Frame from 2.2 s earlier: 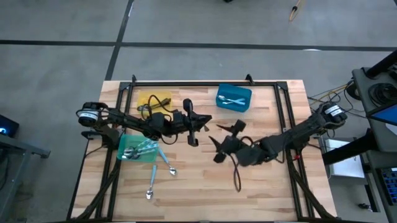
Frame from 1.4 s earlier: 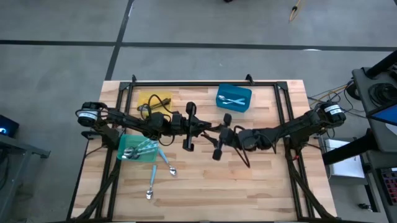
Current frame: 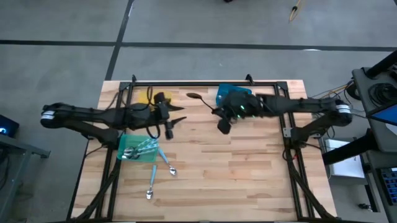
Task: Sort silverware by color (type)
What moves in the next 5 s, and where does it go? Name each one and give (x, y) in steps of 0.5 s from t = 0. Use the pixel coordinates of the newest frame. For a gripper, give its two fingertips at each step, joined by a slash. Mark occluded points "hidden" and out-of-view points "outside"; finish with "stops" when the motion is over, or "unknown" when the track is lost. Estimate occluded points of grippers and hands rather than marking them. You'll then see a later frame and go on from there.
dark metal spoon: (202, 102) (189, 94) (181, 94) (175, 94) (172, 93) (166, 93) (158, 95) hidden hidden (155, 97) (158, 99)
robot's left gripper: (185, 109)/(187, 116) (174, 97)/(177, 104) (176, 92)/(177, 99) (179, 91)/(179, 98) (177, 91)/(178, 93) (173, 92)/(173, 92) (160, 98)/(160, 98) (158, 98)/(158, 98) (154, 99)/(154, 99) stops
robot's right gripper: (212, 112)/(212, 112) (202, 100)/(202, 100) (195, 99)/(195, 99) (188, 96)/(188, 96) (182, 94)/(182, 94) (180, 94)/(181, 93) (182, 93)/(183, 87) (187, 95)/(188, 89) (202, 100)/(203, 93) (214, 97)/(215, 90) (217, 96)/(218, 88)

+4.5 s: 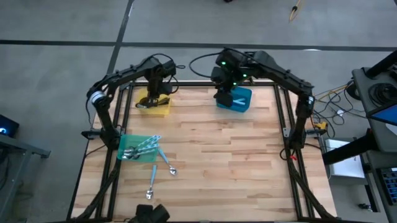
robot's left gripper: (154, 98)/(154, 98) (156, 100)/(156, 100) (158, 98)/(157, 100) (165, 98)/(165, 99) (168, 97)/(169, 98) (165, 93)/(167, 98) (165, 96)/(167, 101) (165, 97)/(165, 98) (164, 96)/(164, 96) (163, 95)/(163, 96) (156, 92)/(156, 92)
robot's right gripper: (214, 97)/(215, 90) (217, 96)/(218, 88) (217, 96)/(218, 88) (218, 100)/(218, 93) (219, 103)/(220, 96) (216, 108)/(217, 101) stops

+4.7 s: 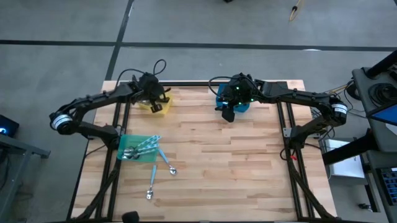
robot's left gripper: (160, 94)/(160, 94) (155, 95)/(155, 95) (156, 94)/(156, 94) (160, 97)/(160, 98) (159, 96)/(160, 99) (160, 96)/(161, 100) (161, 99)/(161, 101) (161, 96)/(161, 96) (157, 96)/(157, 96) (154, 102)/(154, 102) (154, 101)/(155, 102)

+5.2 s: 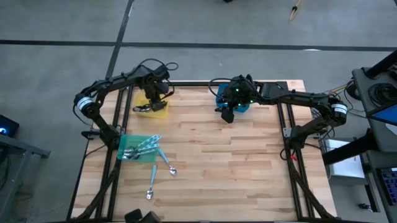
blue-handled spoon: (167, 161) (167, 161) (167, 161) hidden hidden hidden hidden hidden hidden (180, 156) (181, 155)
robot's left gripper: (155, 102)/(156, 103) (170, 114)/(170, 116) (176, 132)/(176, 133) (173, 155)/(172, 158) (169, 159)/(168, 164) (169, 160)/(167, 165) (171, 161)/(171, 163) (177, 159)/(177, 159) (196, 154)/(196, 154) (184, 155)/(184, 155) (176, 159)/(176, 159)
robot's right gripper: (215, 110)/(216, 103) (218, 122)/(219, 116) (218, 134)/(220, 128) (218, 145)/(219, 139) (221, 157)/(221, 150) (223, 163)/(222, 155) (223, 163)/(222, 155) (228, 166)/(227, 158) (228, 164)/(228, 156) (216, 157)/(217, 149) (199, 154)/(199, 151)

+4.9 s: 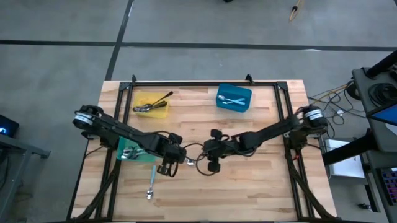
blue-handled spoon: (181, 155) (182, 155) (184, 155) (185, 154) (186, 154) (187, 154) (187, 154) (187, 154) (187, 153) (188, 150) (191, 137)
robot's left gripper: (176, 158)/(176, 158) (175, 161)/(175, 161) (175, 159)/(175, 159) (184, 149)/(184, 149) (187, 142)/(187, 142) (176, 114)/(176, 114) (162, 102)/(162, 102) stops
robot's right gripper: (201, 154)/(202, 149) (191, 154)/(191, 154) (191, 158)/(191, 158) (192, 167)/(192, 166) (199, 156)/(199, 155) (189, 141)/(189, 141) (178, 139)/(178, 139) (183, 147)/(183, 147) (186, 152)/(184, 150) (187, 152)/(182, 149) (187, 152)/(186, 152)

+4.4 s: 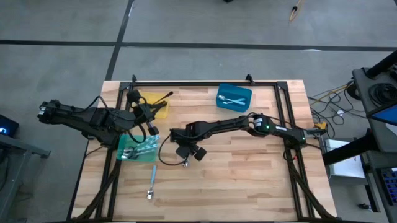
blue-handled spoon: (187, 152) (191, 139) (194, 126) (202, 111) (225, 91) (233, 96) (233, 99) stops
robot's left gripper: (163, 104)/(163, 104) (163, 104)/(163, 104) (163, 104)/(163, 104) (163, 104)/(163, 104) (163, 104)/(163, 104) (163, 104)/(163, 104) (163, 104)/(163, 104) (171, 104)/(171, 104) (162, 94)/(162, 94) (160, 96)/(161, 98) (159, 98)/(161, 101)
robot's right gripper: (186, 152)/(182, 148) (186, 152)/(185, 151) (192, 148)/(192, 147) (204, 115)/(203, 114) (224, 92)/(224, 92) (230, 97)/(230, 96) (230, 99)/(230, 97) (228, 94)/(229, 91) (220, 90)/(220, 88) stops

